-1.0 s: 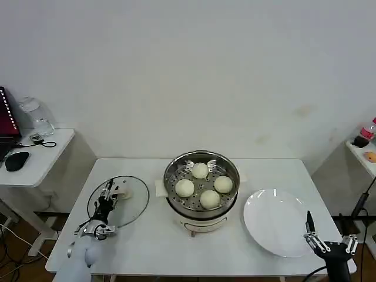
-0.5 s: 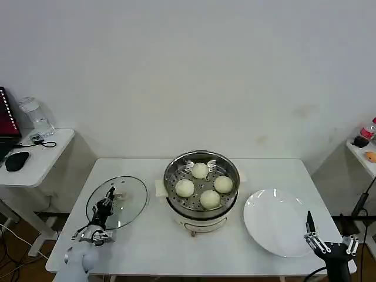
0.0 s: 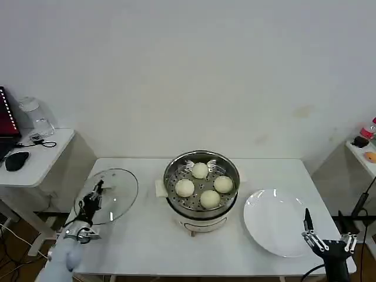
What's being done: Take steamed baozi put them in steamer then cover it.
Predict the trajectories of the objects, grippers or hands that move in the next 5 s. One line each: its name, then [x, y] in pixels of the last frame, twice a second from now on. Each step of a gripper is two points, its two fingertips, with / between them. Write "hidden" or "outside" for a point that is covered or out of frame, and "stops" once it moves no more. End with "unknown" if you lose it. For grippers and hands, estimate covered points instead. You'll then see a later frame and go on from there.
glass lid with white handle: [106, 197] [92, 174] [102, 159] [132, 158] [164, 168] [187, 175] [198, 176] [205, 177] [204, 178] stops
robot's left gripper: [104, 181]/[104, 181] [91, 156]/[91, 156] [104, 140]/[104, 140] [134, 138]/[134, 138] [171, 149]/[171, 149] [192, 155]/[192, 155] [205, 157]/[205, 157] [210, 160]/[210, 160] [211, 160]/[211, 160] [208, 161]/[208, 161] [207, 161]/[207, 161]
robot's right gripper: [311, 206]/[339, 209] [307, 204]/[334, 206] [305, 204]/[332, 206] [307, 204]/[336, 206] [315, 203]/[344, 206] [313, 204]/[342, 207] [313, 203]/[341, 207] [313, 204]/[342, 207] [315, 204]/[345, 208] stops

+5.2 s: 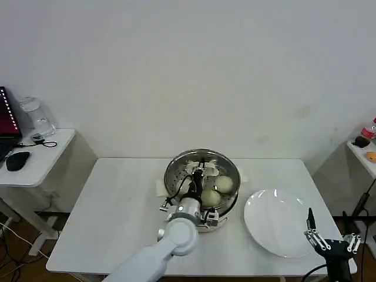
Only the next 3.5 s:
robot's left gripper: [208, 162]/[208, 162] [209, 155]/[209, 170] [211, 153]/[210, 168] [203, 154]/[203, 169] [187, 151]/[190, 167] [146, 142]/[160, 158] [108, 146]/[132, 157] [81, 165]/[107, 171]
robot's right gripper: [315, 206]/[345, 210] [315, 207]/[345, 210] [316, 207]/[345, 211] [314, 208]/[344, 211] [312, 207]/[341, 210] [309, 208]/[336, 210] [308, 210]/[335, 212] [303, 209]/[328, 211]

